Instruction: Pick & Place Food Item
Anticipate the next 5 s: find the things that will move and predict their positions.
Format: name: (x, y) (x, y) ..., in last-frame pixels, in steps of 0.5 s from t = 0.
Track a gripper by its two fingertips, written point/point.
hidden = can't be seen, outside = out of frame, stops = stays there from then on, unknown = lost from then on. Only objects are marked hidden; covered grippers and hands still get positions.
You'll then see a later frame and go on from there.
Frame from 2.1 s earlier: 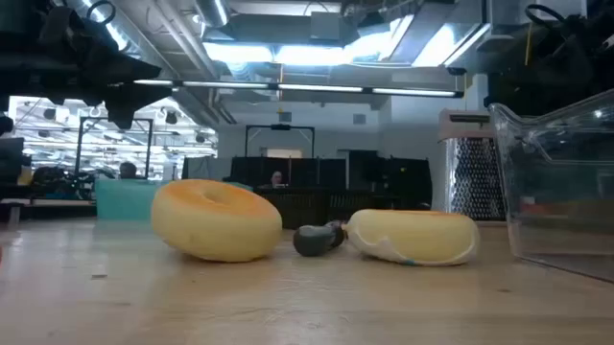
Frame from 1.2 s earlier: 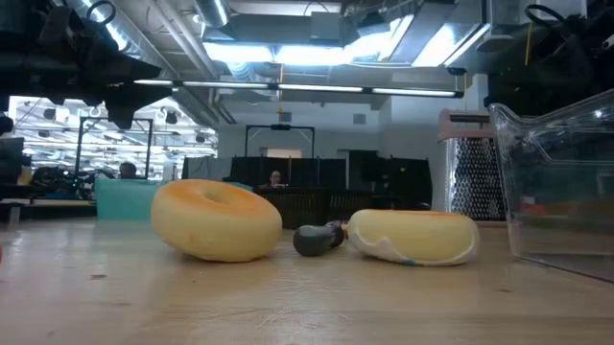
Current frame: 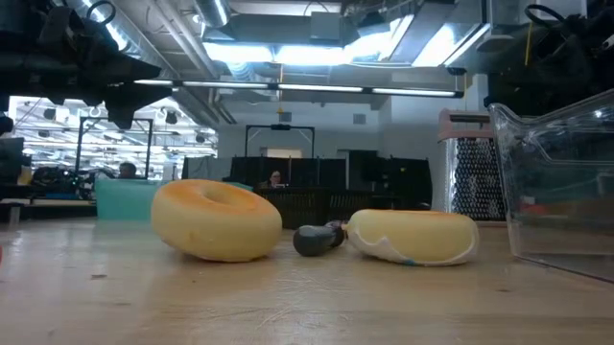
robot's left gripper: (171, 95)/(163, 77) (171, 95)/(163, 76) (173, 95)/(168, 77) (165, 30)/(156, 3) outside outside outside outside outside outside outside

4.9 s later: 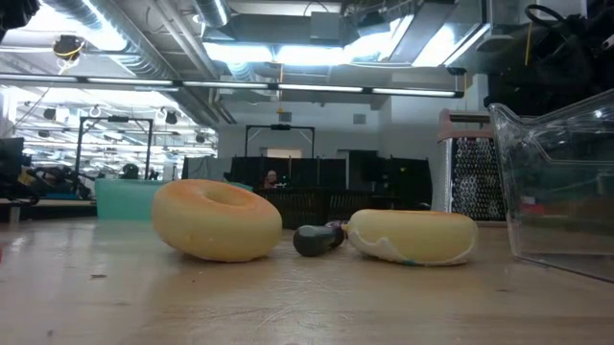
red snack packet: hidden hidden hidden hidden hidden hidden (46, 129) (195, 36) (244, 80) (238, 119) (212, 156)
donut with pink striped icing: (217, 220) (217, 220) (217, 220) (217, 220) (217, 220) (217, 220) (219, 220) (256, 216) stops
robot's left gripper: outside outside outside outside outside outside outside outside (238, 26)/(238, 26) (234, 75)/(234, 75) (211, 116)/(211, 116)

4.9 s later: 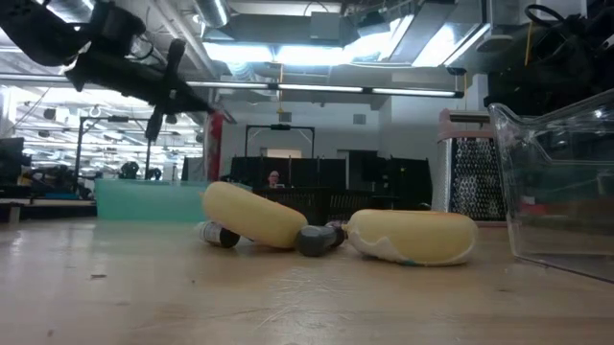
red snack packet: (213, 153) (207, 169) (216, 169) (220, 170) (215, 173) hidden hidden hidden hidden hidden hidden
robot's left gripper: (214, 110)/(214, 110) (209, 132)/(209, 132) (226, 126)/(226, 126) (209, 137)/(209, 137) (188, 162)/(189, 160) (190, 146)/(196, 127) (201, 96)/(206, 77) (193, 8)/outside outside outside outside
robot's right gripper: (502, 86)/(484, 106) (502, 86)/(484, 106) (502, 86)/(484, 106) (502, 86)/(484, 106) (502, 86)/(484, 106) (502, 86)/(484, 106) (502, 86)/(484, 106) (502, 86)/(484, 106) (502, 86)/(484, 106) (501, 87)/(483, 103) outside/(498, 12)

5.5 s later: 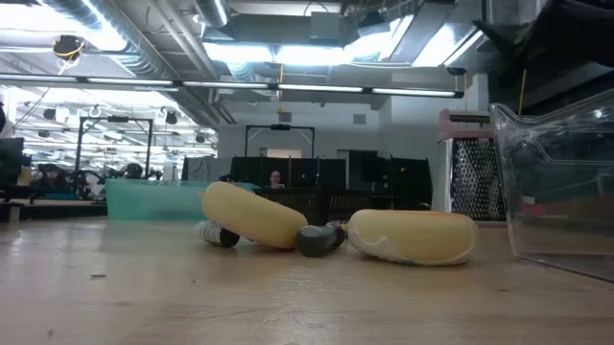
robot's left gripper: outside outside (107, 34)/(103, 19) outside outside outside outside outside outside (110, 59)/(111, 52) (16, 131)/outside
robot's right gripper: outside/(473, 22) outside outside outside outside/(363, 5) outside/(359, 3) outside/(357, 2) outside outside outside outside

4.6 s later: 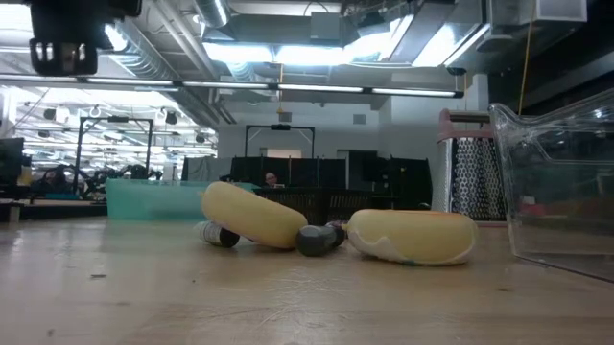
yellow donut: hidden hidden hidden hidden (21, 136) (228, 86) (304, 149) (311, 181) hidden hidden hidden
robot's left gripper: (110, 47)/(111, 29) (2, 150)/outside outside outside (15, 160)/(14, 158) (232, 100)/(233, 99) (302, 157)/(302, 157) (309, 189)/(309, 189) (302, 210)/(301, 210) (307, 205)/(303, 205) (356, 103)/(359, 94)

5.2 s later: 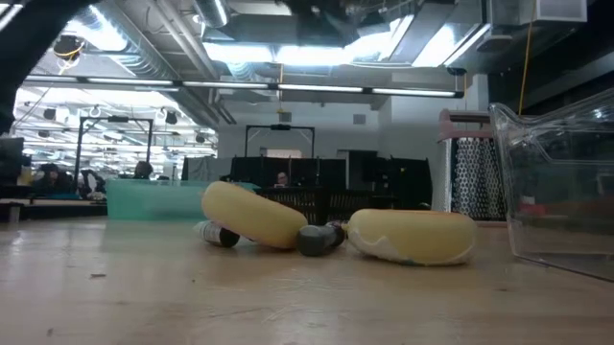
donut with pink striped icing: (254, 216) (254, 216) (254, 216) (254, 216) (254, 216) (254, 216) (252, 216) (245, 218) (252, 206) (279, 167) (295, 144)
small dark bottle with white cap: (217, 234) (217, 234) (217, 234) (217, 234) (217, 234) (217, 234) (215, 233) (209, 233) (184, 234) (148, 236) (136, 236)
robot's left gripper: (344, 39)/(349, 23) outside (257, 25)/(265, 0) (257, 86)/(267, 63) (242, 106)/(244, 85) (261, 117)/(233, 104) (271, 187)/(234, 178) (240, 201)/(204, 191) (212, 247)/(177, 239) (284, 148)/(282, 145) (319, 108)/(319, 106)
robot's right gripper: outside outside outside (362, 21)/(365, 53) (362, 9)/(364, 42) (361, 1)/(361, 35) outside/(358, 28) outside/(358, 27) outside/(358, 27) outside/(357, 28) outside

